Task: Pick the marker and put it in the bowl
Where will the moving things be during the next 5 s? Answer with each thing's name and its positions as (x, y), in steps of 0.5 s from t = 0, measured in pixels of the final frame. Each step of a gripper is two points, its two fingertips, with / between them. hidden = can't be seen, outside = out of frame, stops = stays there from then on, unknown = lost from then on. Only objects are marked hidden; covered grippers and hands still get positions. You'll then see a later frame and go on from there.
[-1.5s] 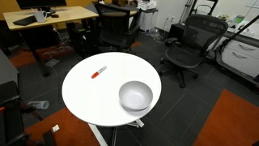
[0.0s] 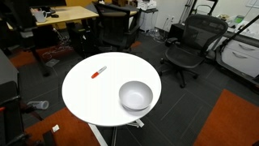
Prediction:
gripper: (31, 46)/(3, 39) (68, 54)/(44, 52) (80, 59)/(59, 57) (91, 54)/(74, 54) (95, 56)/(79, 56) (98, 57)/(82, 58) (104, 63)/(90, 63) (106, 67)/(93, 66) (108, 69)/(95, 68) (108, 71)/(96, 70) (106, 71)/(99, 71)

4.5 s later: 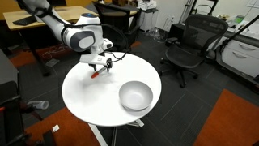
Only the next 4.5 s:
marker with red cap: (99, 72) (101, 72) (104, 69) (110, 61) (121, 54) (132, 61) (136, 74) (137, 83) (137, 92) (134, 98)
gripper: (108, 71)/(96, 70) (106, 71)/(100, 71) (105, 70)/(102, 70) (112, 60)/(109, 59) (125, 52)/(122, 52) (138, 60)/(135, 59) (142, 73)/(139, 71) (143, 83)/(141, 81) (147, 89)/(141, 84) (150, 91)/(139, 80)

